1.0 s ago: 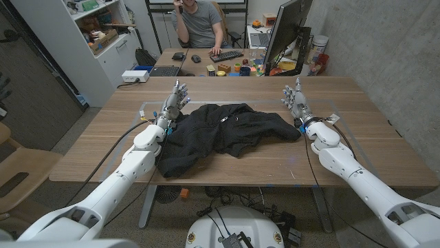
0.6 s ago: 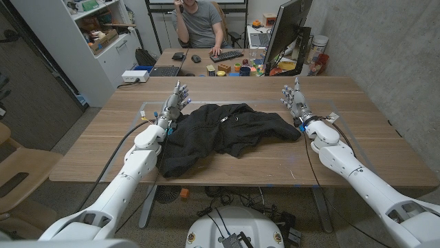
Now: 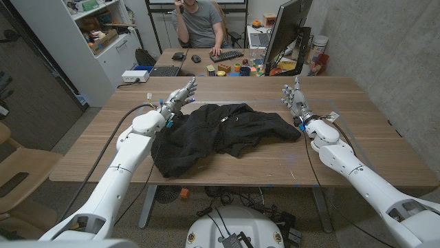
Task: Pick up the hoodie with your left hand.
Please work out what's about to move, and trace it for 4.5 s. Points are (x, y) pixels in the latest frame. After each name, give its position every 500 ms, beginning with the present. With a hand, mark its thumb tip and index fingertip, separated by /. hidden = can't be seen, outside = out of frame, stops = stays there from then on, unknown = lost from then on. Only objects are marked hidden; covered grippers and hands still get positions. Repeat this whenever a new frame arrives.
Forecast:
black hoodie: (217, 135) (217, 135) (217, 135) (217, 138) (217, 140) (209, 134) (197, 109) (199, 78) (196, 59) (194, 55)
left robot hand: (195, 78)/(197, 84) (208, 85)/(201, 85) (223, 101)/(217, 92) (232, 125)/(224, 114) (225, 134)/(225, 119) (216, 125)/(220, 109) (208, 86)/(210, 70) (202, 50)/(204, 30) (197, 22)/(201, 5) (196, 15)/(199, 0)
right robot hand: (297, 76)/(285, 85) (296, 76)/(284, 85) (293, 74)/(281, 83) (291, 72)/(280, 82) (290, 72)/(278, 81) (290, 71)/(278, 81) (289, 72)/(278, 81) stops

